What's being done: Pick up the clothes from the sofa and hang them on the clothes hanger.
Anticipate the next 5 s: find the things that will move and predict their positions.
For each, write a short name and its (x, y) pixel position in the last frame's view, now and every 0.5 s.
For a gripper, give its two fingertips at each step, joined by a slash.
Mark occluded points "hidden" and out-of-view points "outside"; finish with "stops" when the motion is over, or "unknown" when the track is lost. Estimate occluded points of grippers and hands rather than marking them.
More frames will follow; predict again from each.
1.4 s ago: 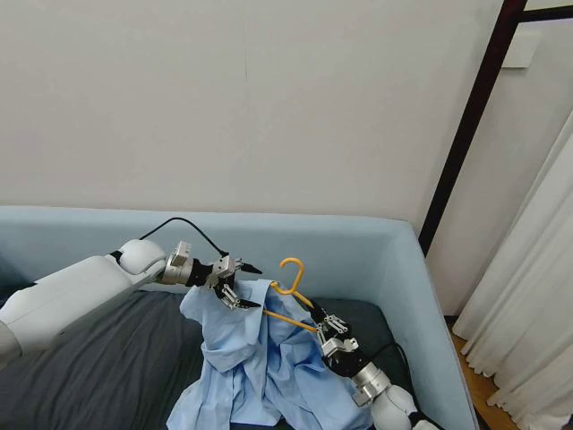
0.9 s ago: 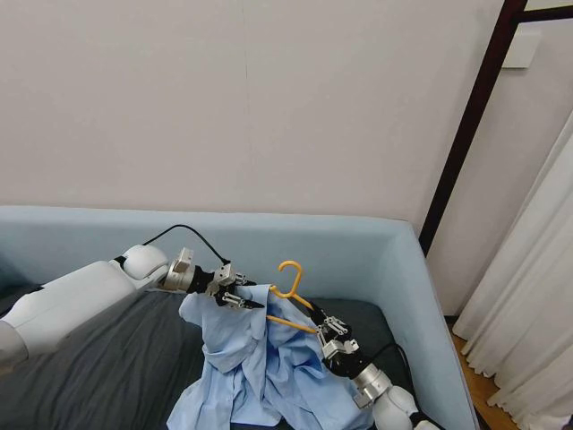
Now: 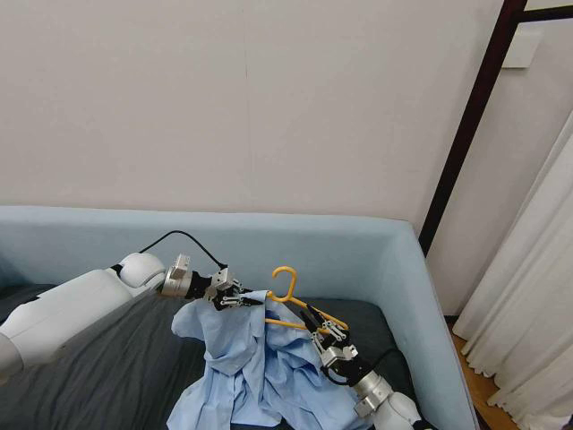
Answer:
orange plastic hanger: (275, 305) (273, 302) (272, 299) (275, 302) (278, 306) (279, 301) (279, 293) (279, 285) (272, 305) (262, 323) (261, 308)
robot's left gripper: (259, 299)/(259, 301) (255, 291)/(255, 293) (254, 292)/(254, 295) (259, 297)/(259, 300) (259, 299)/(259, 302) (263, 293)/(263, 296) (257, 291)/(257, 294) (256, 281)/(257, 284) (260, 290)/(260, 293) (244, 311)/(243, 314) (247, 294)/(247, 297)
robot's right gripper: (310, 308)/(304, 313) (346, 311)/(322, 328) (359, 339)/(334, 344) (342, 343)/(321, 341) (336, 342)/(320, 340) (326, 340)/(321, 339) (319, 342)/(319, 342) (330, 319)/(330, 319) (334, 304)/(333, 304) (333, 308)/(333, 308) (337, 330)/(335, 330)

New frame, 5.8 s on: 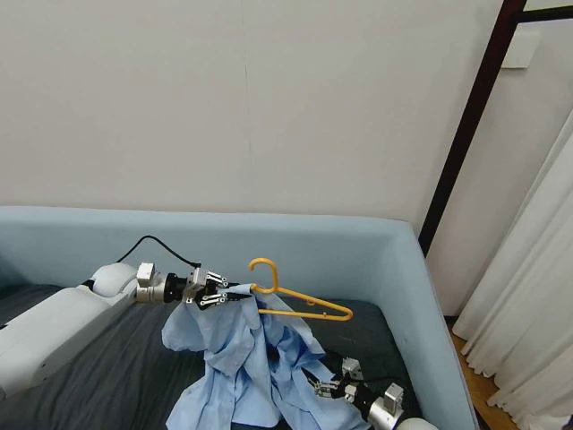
light blue shirt: (255, 366) (257, 365) (257, 366) (257, 369) (258, 372) (258, 372) (258, 367) (259, 361) (264, 352) (272, 341) (284, 317)
orange plastic hanger: (264, 297) (269, 299) (267, 303) (262, 312) (256, 321) (251, 323) (246, 317) (248, 307) (255, 290) (275, 268) (290, 238)
robot's left gripper: (247, 290)/(247, 293) (253, 293)/(253, 296) (250, 296)/(250, 299) (240, 308)/(239, 311) (240, 303)/(239, 307) (233, 311)/(232, 314) (231, 302)/(230, 305) (230, 294)/(229, 297) (237, 278)/(236, 281) (256, 264)/(256, 266) (272, 235)/(273, 238)
robot's right gripper: (327, 354)/(306, 370) (317, 346)/(306, 352) (311, 348)/(311, 348) (316, 339)/(316, 339) (321, 334)/(321, 334) (323, 325)/(322, 325) (329, 320)/(329, 320) (334, 315)/(334, 315) (328, 306)/(328, 306) (318, 298)/(317, 298) (321, 295)/(321, 295)

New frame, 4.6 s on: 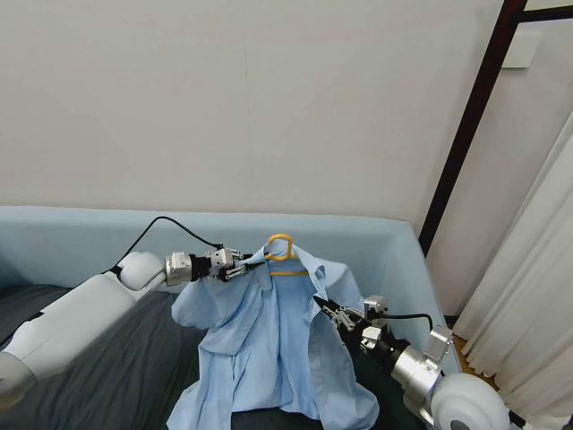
light blue shirt: (274, 340) (286, 311) (299, 282) (308, 268) (303, 263) (290, 264) (303, 276) (317, 288) (330, 300) (335, 304) (346, 300)
orange plastic hanger: (279, 263) (293, 231) (307, 199) (313, 185) (302, 178) (288, 180) (302, 200) (314, 210) (325, 221) (326, 223) (334, 208)
robot's left gripper: (260, 259)/(260, 262) (271, 228)/(272, 231) (284, 189)/(284, 193) (291, 172)/(292, 175) (280, 169)/(280, 173) (255, 173)/(255, 176) (287, 197)/(286, 201) (300, 205)/(300, 209) (305, 209)/(305, 213) (301, 210)/(301, 214) (292, 170)/(294, 196)
robot's right gripper: (317, 298)/(317, 298) (321, 293)/(321, 294) (327, 283)/(327, 283) (331, 284)/(330, 284) (347, 275)/(328, 291) (384, 223)/(352, 255) (414, 201)/(391, 238) (401, 219)/(380, 251) (387, 229)/(378, 242) (379, 235)/(377, 239) (381, 227)/(379, 229)

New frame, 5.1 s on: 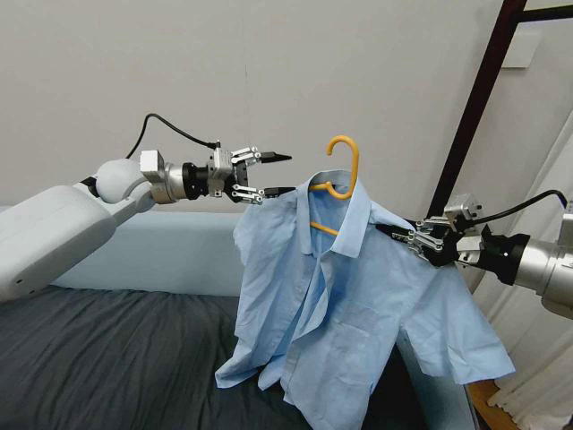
light blue shirt: (349, 299) (363, 262) (367, 263) (371, 264) (374, 264) (375, 265) (374, 266) (376, 264) (380, 262) (391, 260) (423, 247)
orange plastic hanger: (336, 204) (367, 166) (369, 166) (371, 166) (370, 166) (368, 168) (367, 169) (370, 170) (374, 171) (391, 166) (430, 147)
robot's left gripper: (288, 161)/(292, 190) (262, 152)/(286, 187) (301, 172)/(333, 194) (313, 183)/(337, 196) (314, 183)/(335, 193) (318, 189)/(339, 200) (326, 193)/(329, 195) (336, 179)/(336, 179) (324, 197)/(334, 200) (277, 250)/(306, 258) (203, 287)/(240, 292)
robot's right gripper: (384, 224)/(381, 227) (412, 187)/(409, 188) (413, 182)/(410, 183) (414, 184)/(411, 184) (410, 187)/(407, 188) (409, 189)/(406, 189) (408, 190)/(405, 191) (411, 194)/(408, 194) (408, 194)/(405, 194) (423, 187)/(420, 187) (456, 174)/(452, 174)

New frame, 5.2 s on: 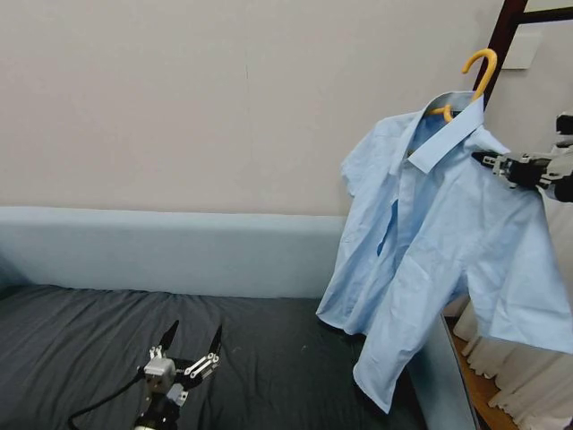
light blue shirt: (441, 238) (476, 224) (511, 226) (530, 246) (548, 233) (523, 201) (500, 171) (493, 157) (484, 156) (483, 168) (473, 177)
orange plastic hanger: (449, 137) (507, 122) hidden hidden hidden (537, 105) (540, 81) (534, 60) (529, 52) (531, 55) (516, 56)
robot's left gripper: (180, 322)/(219, 326) (167, 347)/(209, 350) stops
robot's right gripper: (483, 155)/(479, 155) (530, 130)/(525, 130) outside outside outside outside/(571, 140) outside/(569, 105) (553, 76)/(548, 77) (545, 66)/(540, 67) (546, 69)/(542, 69) (526, 73)/(521, 74)

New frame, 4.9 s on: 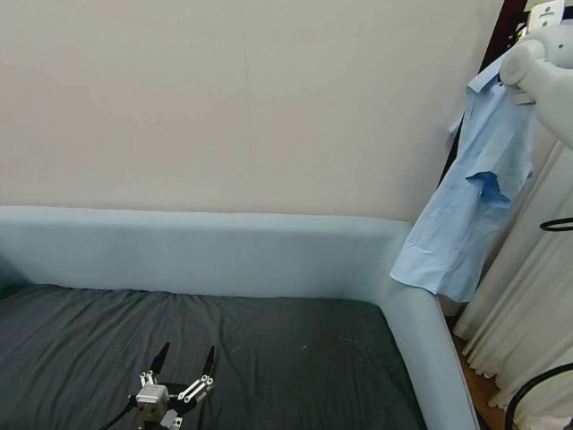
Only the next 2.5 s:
orange plastic hanger: (517, 55) (512, 59) (508, 63) stops
robot's right gripper: (525, 70)/(521, 71) (534, 72)/(517, 74) (516, 67)/(473, 66) (439, 171)/(400, 181) (452, 292)/(411, 305) (478, 336)/(433, 338)

